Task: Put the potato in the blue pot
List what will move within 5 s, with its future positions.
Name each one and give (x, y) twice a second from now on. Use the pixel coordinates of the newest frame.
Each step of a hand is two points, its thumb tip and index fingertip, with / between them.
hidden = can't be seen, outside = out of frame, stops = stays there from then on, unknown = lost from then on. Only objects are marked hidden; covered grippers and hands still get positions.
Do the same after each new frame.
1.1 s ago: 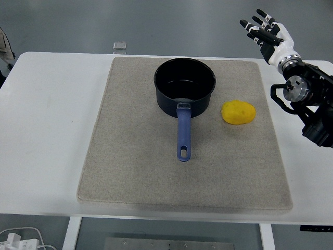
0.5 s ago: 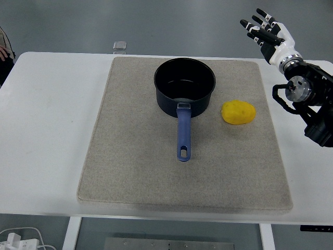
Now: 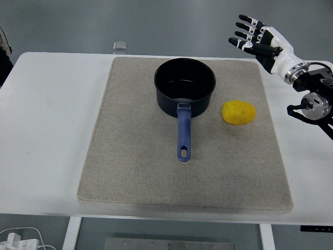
yellow potato: (238, 113) (238, 113) (238, 113) (238, 113) (238, 113) (237, 113) (237, 113) (238, 113) (240, 111) (250, 84) (236, 60)
five-fingered robot hand: (229, 40)/(240, 16) (235, 87)/(238, 54) (233, 108)/(232, 73) (234, 119)/(231, 84) (238, 121)/(235, 87) (228, 126)/(225, 92) (230, 125)/(226, 99) (230, 122)/(227, 100) (232, 118)/(230, 98) (242, 91)/(239, 71) (228, 69)/(224, 47)

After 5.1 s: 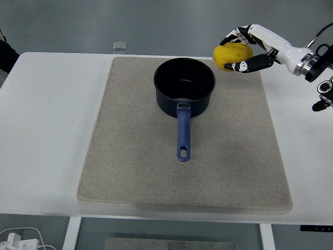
yellow potato: (233, 56) (208, 54) (184, 58) (173, 70) (174, 77) (178, 78) (177, 82) (177, 92) (188, 95) stops
five-fingered robot hand: (225, 66)/(221, 44) (200, 63)/(194, 41) (176, 68)/(171, 47) (166, 78)/(161, 58) (167, 84)/(162, 64) (170, 85)/(166, 65) (175, 81)/(172, 54) (187, 67)/(190, 34) (208, 38)/(221, 13) (243, 12)/(258, 8) (242, 19)/(258, 16)

